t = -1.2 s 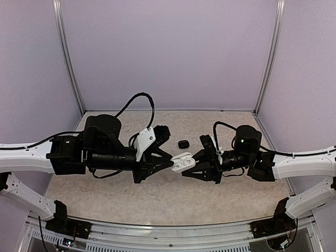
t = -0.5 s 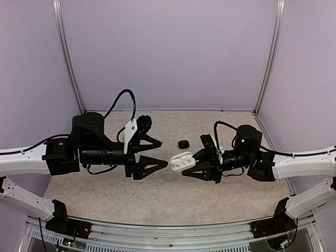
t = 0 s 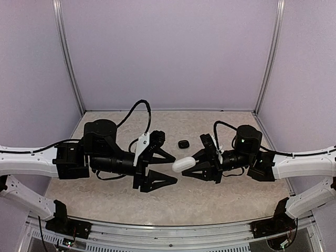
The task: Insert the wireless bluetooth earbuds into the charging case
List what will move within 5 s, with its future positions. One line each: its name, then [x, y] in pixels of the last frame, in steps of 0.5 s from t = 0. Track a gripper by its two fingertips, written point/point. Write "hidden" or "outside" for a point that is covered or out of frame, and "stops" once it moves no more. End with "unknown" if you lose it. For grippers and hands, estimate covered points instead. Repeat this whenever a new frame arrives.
white earbud charging case: [184, 164] [183, 164] [181, 162] [182, 160] [198, 147] [194, 156] [189, 154] stops
robot's left gripper: [174, 160]/[176, 181] [175, 159]/[180, 182] [173, 157]/[180, 179] [170, 156]/[178, 181] [129, 121]/[151, 136] [126, 122]/[149, 131] [117, 117]/[140, 124] [111, 114]/[134, 119] [106, 117]/[128, 119] [107, 119]/[127, 117] [112, 144]/[131, 143]
robot's right gripper: [182, 173]/[181, 166] [182, 173]/[180, 166] [180, 171]/[179, 166] [181, 169]/[180, 165] [198, 150]/[200, 149] [192, 160]/[194, 161] [186, 157]/[188, 158] [184, 155]/[188, 157] [191, 154]/[200, 155] [206, 133]/[219, 130] [219, 150]/[232, 145]

